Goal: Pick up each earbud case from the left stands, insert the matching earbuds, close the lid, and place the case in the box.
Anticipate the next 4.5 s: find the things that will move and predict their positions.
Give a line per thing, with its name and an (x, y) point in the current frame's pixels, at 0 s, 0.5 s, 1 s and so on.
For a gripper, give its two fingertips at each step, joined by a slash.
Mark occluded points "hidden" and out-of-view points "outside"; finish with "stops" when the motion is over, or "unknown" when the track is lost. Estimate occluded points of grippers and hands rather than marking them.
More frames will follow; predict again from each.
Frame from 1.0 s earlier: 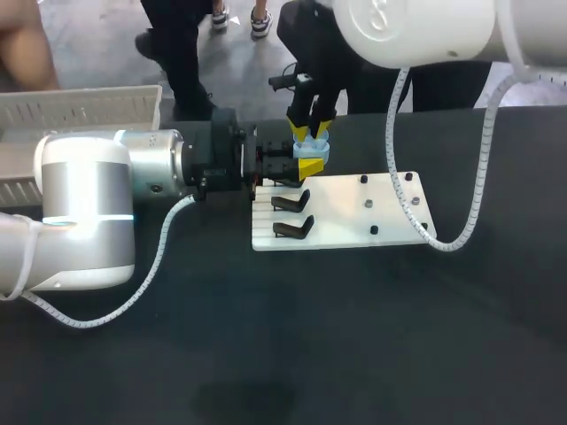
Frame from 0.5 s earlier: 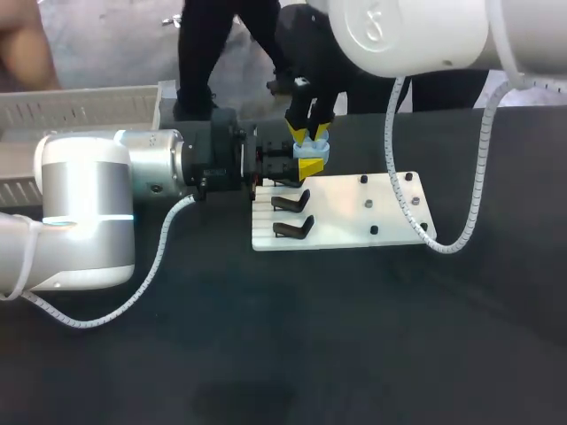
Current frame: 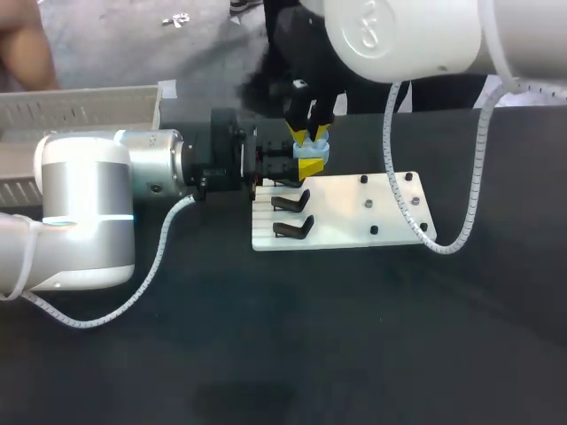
light blue earbud case: (311, 149) (311, 149) (311, 149) (311, 149) (311, 149) (311, 149) (263, 124) (216, 100) (169, 92) (124, 110)
robot's left gripper: (321, 150)/(322, 161) (321, 151)/(322, 161) (322, 151)/(322, 162) (322, 151)/(323, 162) (321, 151)/(322, 162) (321, 151)/(322, 161) (321, 151)/(322, 162) (271, 111)/(274, 122) (154, 77)/(160, 87) (110, 111)/(117, 118)
robot's right gripper: (302, 141)/(312, 138) (302, 144)/(312, 142) (303, 146)/(312, 143) (303, 148)/(314, 144) (293, 124)/(310, 119) (313, 116)/(331, 114) (312, 131)/(332, 129) (340, 116)/(391, 127) (354, 155)/(408, 173) (339, 156)/(391, 177)

